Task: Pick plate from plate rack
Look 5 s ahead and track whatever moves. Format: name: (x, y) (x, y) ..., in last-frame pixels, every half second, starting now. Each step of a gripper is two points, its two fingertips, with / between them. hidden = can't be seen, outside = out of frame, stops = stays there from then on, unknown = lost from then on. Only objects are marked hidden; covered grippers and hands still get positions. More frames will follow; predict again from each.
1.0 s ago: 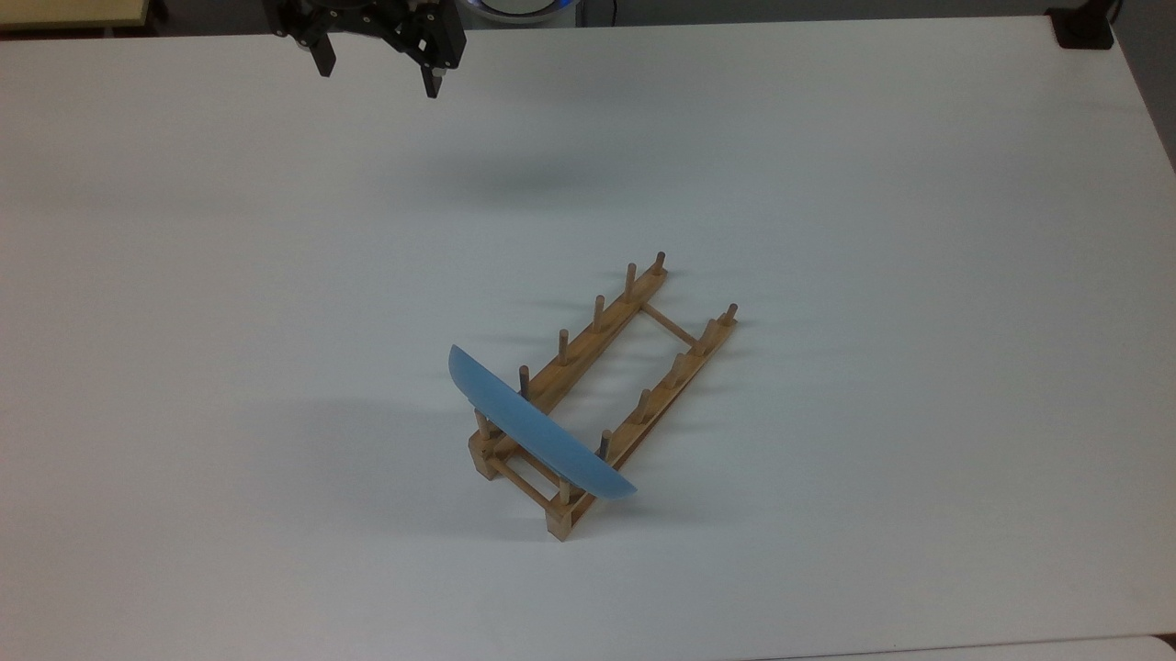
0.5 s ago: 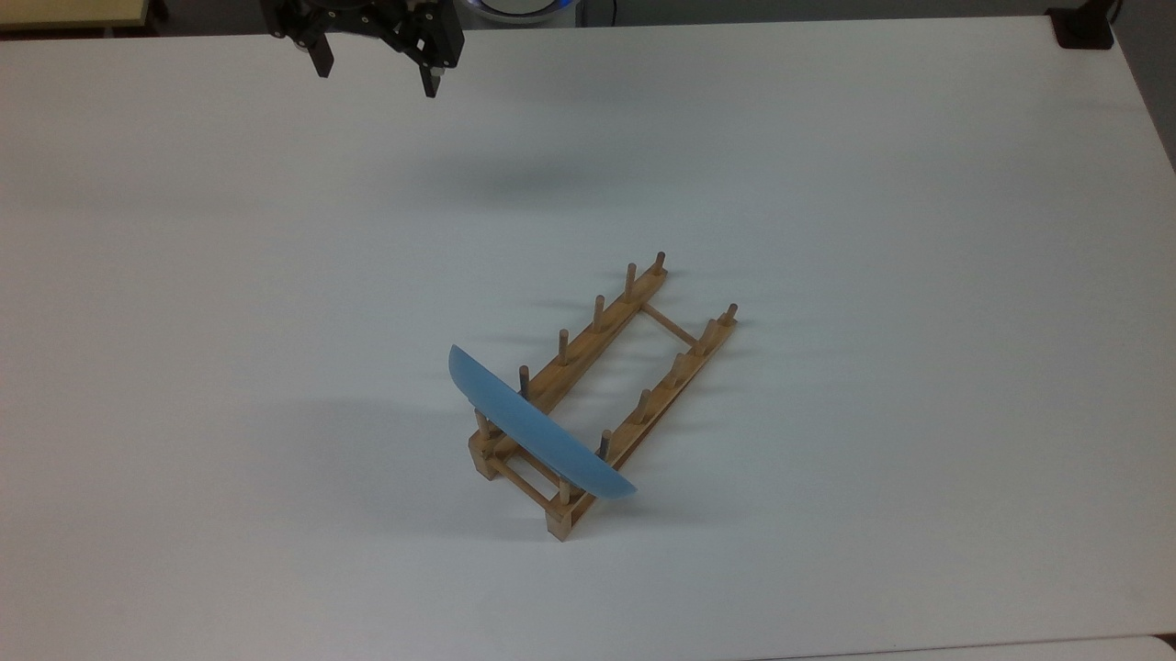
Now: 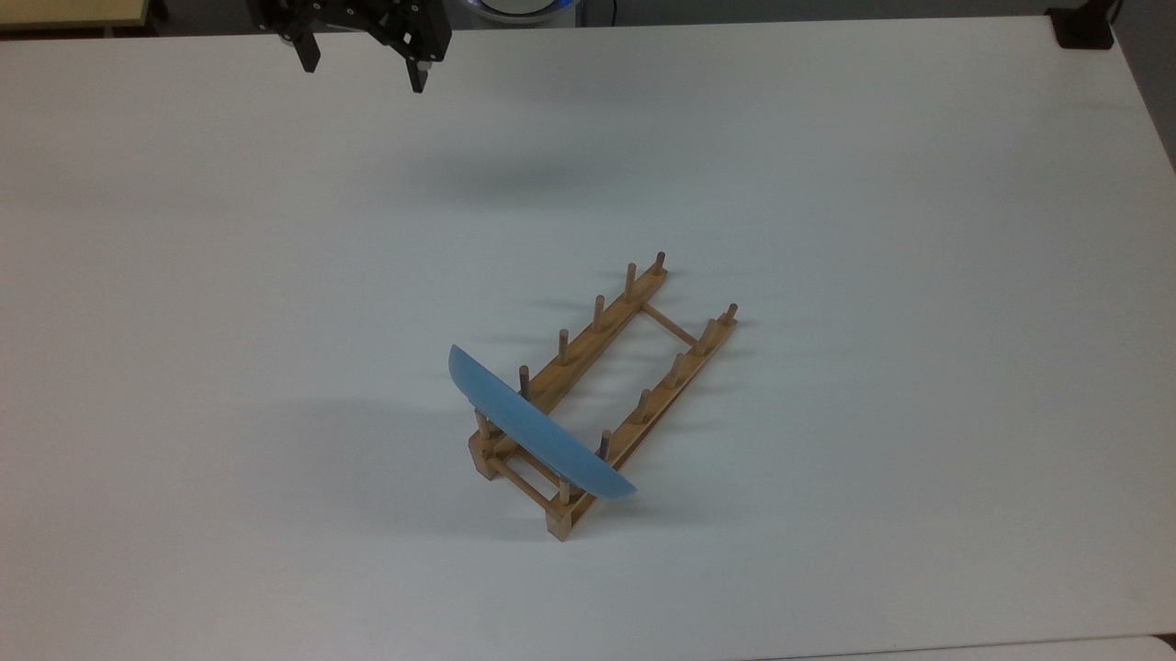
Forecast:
blue plate: (538, 424) (538, 424) (538, 424) (538, 424) (538, 424) (538, 424) (538, 424) (538, 424) (539, 425) (548, 445) (554, 457)
gripper: (317, 66)/(415, 85) (316, 66)/(414, 84) (315, 66)/(413, 85) (316, 74)/(415, 89) (301, 128)/(412, 139) (368, 258)/(490, 265) (420, 348)/(530, 370) (445, 366)/(529, 383) (443, 378)/(517, 394) (462, 391)/(490, 397) (471, 393)/(478, 395)

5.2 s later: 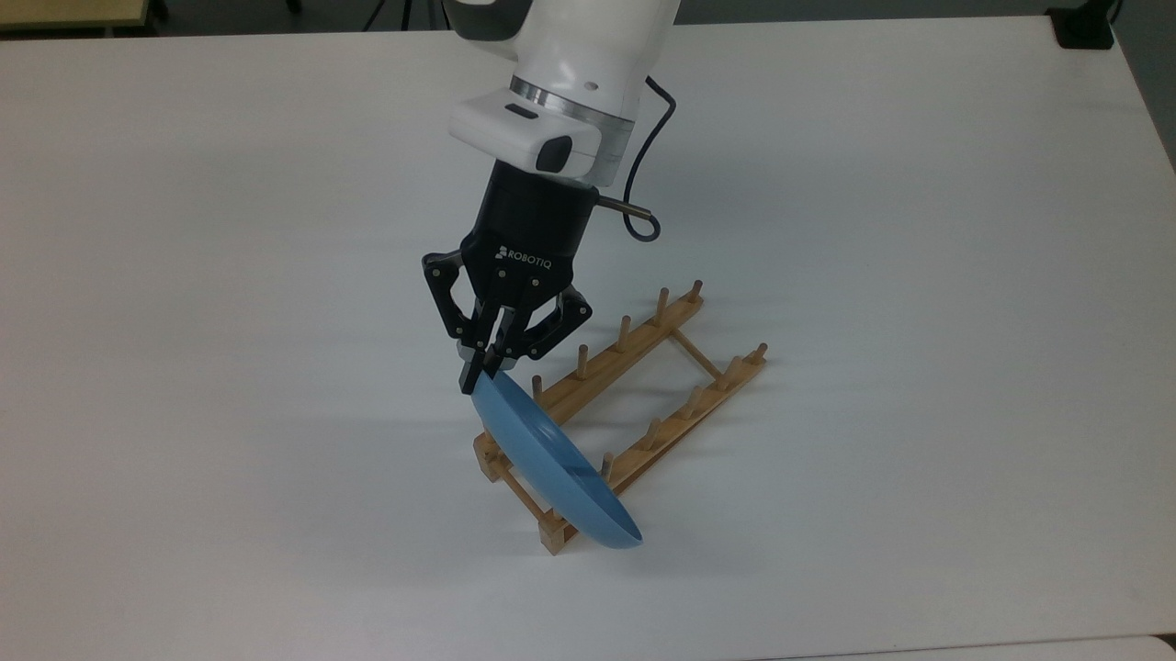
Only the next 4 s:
blue plate: (555, 457) (509, 447) (437, 381) (394, 285) (430, 235) (439, 296) (437, 310) stops
gripper: (468, 393)/(476, 395) (424, 376)/(432, 379) (299, 289)/(307, 293) (308, 218)/(315, 219) (342, 201)/(347, 201) (354, 289)/(359, 289) (344, 294)/(366, 293) (276, 279)/(348, 282) (295, 158)/(387, 171)

